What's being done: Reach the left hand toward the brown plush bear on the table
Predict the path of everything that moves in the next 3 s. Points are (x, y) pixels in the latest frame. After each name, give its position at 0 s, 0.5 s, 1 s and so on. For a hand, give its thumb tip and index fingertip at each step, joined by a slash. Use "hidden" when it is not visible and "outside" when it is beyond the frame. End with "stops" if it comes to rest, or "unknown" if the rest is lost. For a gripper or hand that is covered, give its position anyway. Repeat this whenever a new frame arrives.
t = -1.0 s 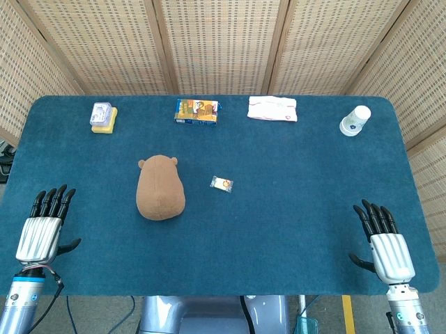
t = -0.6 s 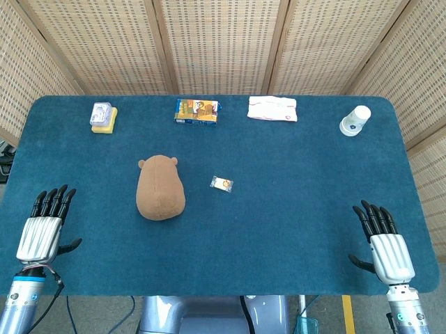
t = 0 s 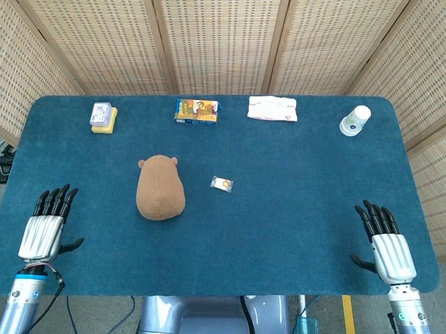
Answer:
left robot hand: (84, 239)/(77, 189) (95, 224)/(90, 181) (107, 191)/(107, 174) (116, 166)/(116, 157) (122, 164)/(122, 157) (134, 164)/(135, 158) (144, 164)/(145, 159)
right robot hand: (350, 255)/(355, 206) (349, 253)/(355, 204) (350, 252)/(355, 204) (352, 250)/(359, 202) (351, 249)/(359, 201) (354, 249)/(363, 201) (357, 248)/(367, 200)

